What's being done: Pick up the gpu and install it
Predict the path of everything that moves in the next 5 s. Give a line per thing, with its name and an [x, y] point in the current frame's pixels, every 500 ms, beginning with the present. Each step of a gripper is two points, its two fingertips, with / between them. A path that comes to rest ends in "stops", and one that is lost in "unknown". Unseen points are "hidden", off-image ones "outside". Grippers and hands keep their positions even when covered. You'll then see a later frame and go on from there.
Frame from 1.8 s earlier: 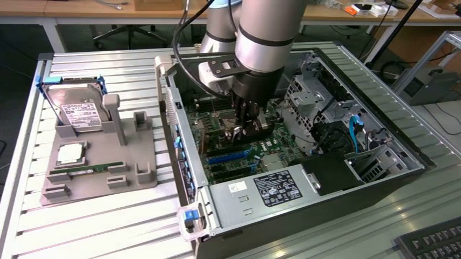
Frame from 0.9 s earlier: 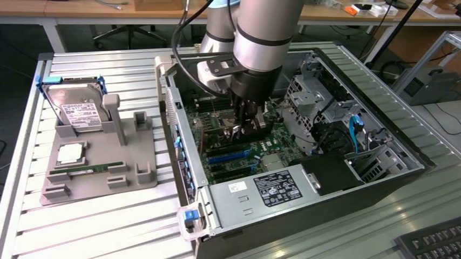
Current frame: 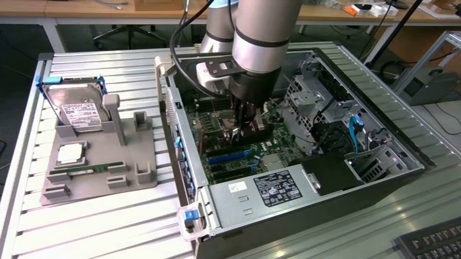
graphics card: [235, 137] [236, 141] [236, 142] [236, 143] [233, 145] [232, 146] [231, 146] [231, 147] stops
robot gripper: [231, 142]/[234, 135] [232, 145]/[235, 138] [232, 146]/[235, 138] [232, 147]/[234, 139] [230, 148]/[231, 140] [229, 149]/[230, 141] [228, 149]/[229, 141] stops

